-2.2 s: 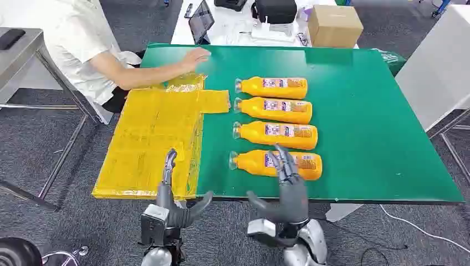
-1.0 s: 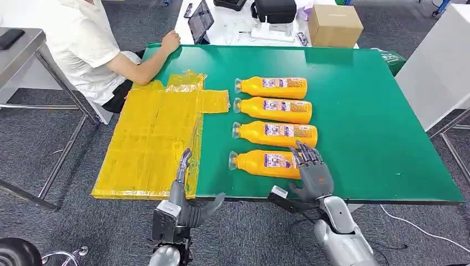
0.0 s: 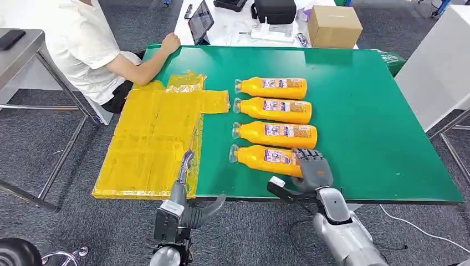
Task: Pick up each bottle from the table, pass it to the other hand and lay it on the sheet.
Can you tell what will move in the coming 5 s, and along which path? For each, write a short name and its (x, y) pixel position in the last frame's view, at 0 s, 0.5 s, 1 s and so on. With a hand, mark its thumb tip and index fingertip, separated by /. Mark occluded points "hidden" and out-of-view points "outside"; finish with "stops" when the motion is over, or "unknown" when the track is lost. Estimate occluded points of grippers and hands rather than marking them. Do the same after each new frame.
orange detergent bottle: (277, 161) (271, 160) (258, 158) (239, 159) (215, 173) (198, 182) (188, 184) (182, 183) (180, 173) (179, 162) (176, 160)
left robot hand: (224, 196)/(191, 152) (220, 194)/(185, 152) (212, 191)/(183, 157) (214, 195)/(191, 160) (219, 196)/(197, 156) (216, 190)/(194, 149) (206, 190)/(195, 156) (199, 186)/(194, 164) (196, 175)/(186, 156) (186, 171)/(184, 145) (190, 171)/(187, 144)
right robot hand: (291, 179)/(295, 150) (286, 178)/(291, 150) (274, 181)/(280, 152) (256, 186)/(261, 153) (235, 196)/(239, 161) (222, 205)/(224, 167) (214, 211)/(218, 164) (211, 215)/(223, 160) (231, 210)/(249, 152) (271, 196)/(289, 137) (277, 186)/(293, 131)
bystander's hand: outside outside outside outside outside outside outside outside outside (466, 123)/(460, 129) (446, 121)/(436, 135)

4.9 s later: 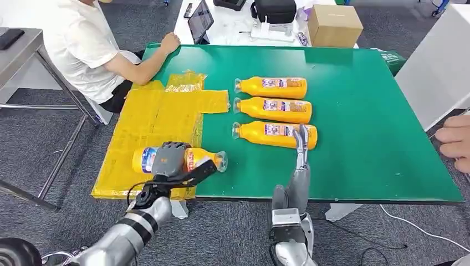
orange detergent bottle: (178, 161) (171, 156) (175, 157) (174, 157) (174, 157) (171, 153) (170, 121) (176, 78) (179, 75) stops
orange detergent bottle: (277, 134) (277, 134) (277, 134) (278, 135) (282, 153) (282, 154) (278, 150) (266, 148) (248, 150) (227, 156) (206, 162)
left robot hand: (189, 173)/(188, 145) (192, 166)/(184, 140) (201, 174)/(200, 134) (193, 144)/(153, 108) (216, 165)/(178, 124) (235, 180)/(203, 135) (239, 181)/(208, 137) (234, 181)/(205, 141) (221, 181)/(195, 148) (220, 177)/(194, 150) (219, 173)/(193, 152)
right robot hand: (278, 187)/(295, 131) (272, 183)/(284, 131) (275, 181)/(283, 131) (234, 196)/(254, 146) (275, 180)/(289, 144) (293, 171)/(304, 138) (291, 165)/(298, 140) (278, 169)/(286, 143) (258, 179)/(269, 149) (236, 188)/(246, 152) (213, 198)/(223, 154)
seated person's hand: (172, 32)/(178, 37) (171, 34)/(177, 38) (175, 21)/(181, 21) (243, 122)/(249, 132) (250, 139)/(253, 150) (231, 136)/(231, 148) (199, 109)/(200, 120) (200, 75)/(205, 83) (198, 84)/(203, 88) (198, 88)/(202, 93) (197, 92)/(201, 97)

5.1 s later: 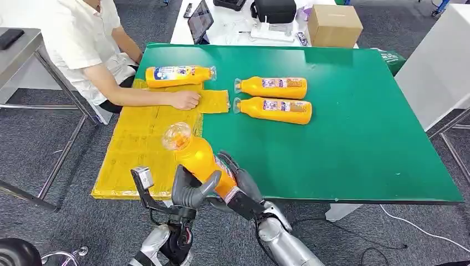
orange detergent bottle: (202, 163) (183, 157) (171, 154) (172, 154) (174, 155) (178, 156) (178, 156) (178, 148) (176, 128) (175, 109) (174, 97)
orange detergent bottle: (275, 109) (275, 109) (275, 109) (275, 109) (275, 109) (278, 122) (285, 148) (287, 158) (283, 153) (280, 148) (269, 144)
left robot hand: (219, 172)/(192, 153) (203, 168)/(170, 151) (193, 165)/(163, 147) (193, 164)/(179, 138) (201, 171)/(197, 135) (196, 168)/(171, 129) (169, 148)/(114, 117) (174, 148)/(122, 118) (181, 148)/(134, 117) (189, 148)/(146, 116) (200, 156)/(164, 124)
right robot hand: (209, 200)/(218, 154) (228, 200)/(242, 152) (243, 197)/(261, 147) (251, 189)/(270, 140) (256, 186)/(276, 138) (262, 187)/(281, 144) (283, 182)/(301, 145) (303, 178)/(318, 143) (300, 174)/(312, 142) (297, 169)/(305, 141) (285, 166)/(292, 140)
seated person's hand: (197, 93)/(201, 98) (197, 93)/(201, 98) (197, 93)/(201, 98) (197, 93)/(201, 98) (211, 89)/(216, 95) (239, 102)/(245, 110) (251, 137)/(256, 147) (245, 139)/(250, 150) (227, 120)/(232, 132) (209, 101)/(213, 113) (198, 80)/(202, 90)

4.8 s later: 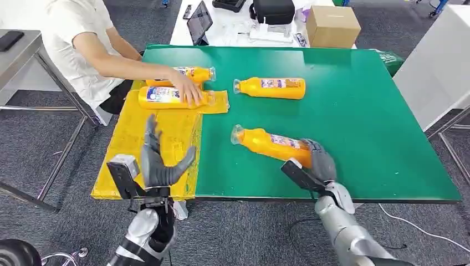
orange detergent bottle: (278, 146) (256, 141) (228, 144) (189, 160) (181, 156) (155, 150) (154, 148) (158, 149) (167, 153) (175, 157) (175, 157)
orange detergent bottle: (272, 87) (272, 87) (272, 87) (272, 87) (272, 87) (272, 87) (272, 87) (273, 88) (274, 88) (275, 88) (284, 157)
left robot hand: (194, 148)/(153, 115) (209, 168)/(182, 137) (218, 175)/(196, 147) (215, 162)/(189, 138) (204, 160)/(189, 143) (179, 152)/(164, 140) (164, 156)/(156, 134) (170, 159)/(161, 129) (188, 161)/(174, 125) (206, 164)/(188, 120) (222, 165)/(187, 120)
right robot hand: (295, 166)/(301, 140) (270, 166)/(279, 139) (242, 172)/(251, 142) (209, 187)/(214, 155) (200, 197)/(205, 154) (211, 231)/(214, 187) (245, 208)/(247, 171) (260, 198)/(264, 163) (265, 196)/(269, 160) (269, 193)/(274, 157) (250, 218)/(257, 168)
seated person's hand: (198, 90)/(202, 101) (198, 65)/(202, 72) (198, 50)/(202, 54) (198, 48)/(202, 54) (198, 48)/(202, 54) (198, 48)/(202, 54) (198, 48)/(202, 54) (209, 56)/(213, 62) (229, 67)/(232, 75) (248, 79)/(251, 88) (250, 146)/(254, 155)

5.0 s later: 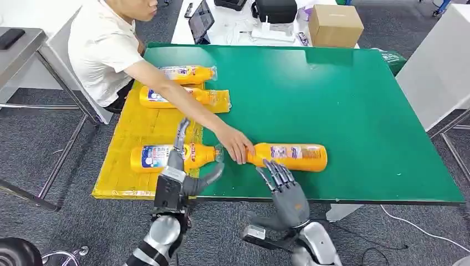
orange detergent bottle: (175, 157) (174, 157) (167, 125) (170, 110) stops
orange detergent bottle: (284, 157) (283, 162) (283, 162) (281, 159) (280, 155) (276, 153) (265, 155) (243, 162) (216, 179) (202, 187) (196, 182)
left robot hand: (222, 165)/(187, 120) (252, 194)/(231, 138) (255, 195)/(234, 137) (258, 197)/(239, 139) (262, 203)/(246, 145) (256, 202)/(237, 149) (234, 192)/(203, 146) (227, 203)/(197, 155) (227, 203)/(199, 163) (223, 197)/(204, 156) (216, 190)/(208, 162)
right robot hand: (250, 218)/(257, 168) (301, 187)/(313, 149) (300, 180)/(303, 143) (288, 175)/(294, 139) (284, 169)/(290, 138) (282, 168)/(285, 143) (274, 173)/(277, 147) (255, 185)/(258, 153) (227, 200)/(227, 165) (217, 209)/(212, 172) (207, 212)/(209, 165)
seated person's hand: (250, 146)/(254, 155) (228, 143)/(234, 159) (201, 120)/(203, 132) (203, 102)/(206, 115) (202, 66)/(206, 78) (195, 32)/(200, 38) (195, 44)/(200, 49) stops

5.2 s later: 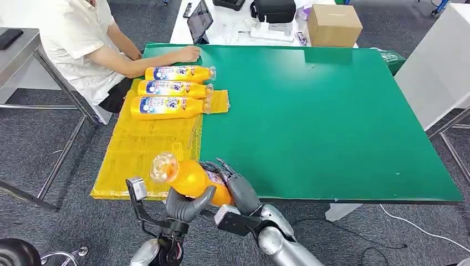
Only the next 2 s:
orange detergent bottle: (194, 181) (164, 161) (155, 153) (160, 153) (167, 154)
left robot hand: (214, 188)/(209, 164) (186, 160)/(160, 141) (176, 154)/(146, 136) (180, 157)/(163, 136) (186, 161)/(182, 136)
right robot hand: (203, 213)/(208, 163) (203, 214)/(213, 158) (210, 212)/(220, 152) (219, 201)/(228, 144) (227, 190)/(237, 135)

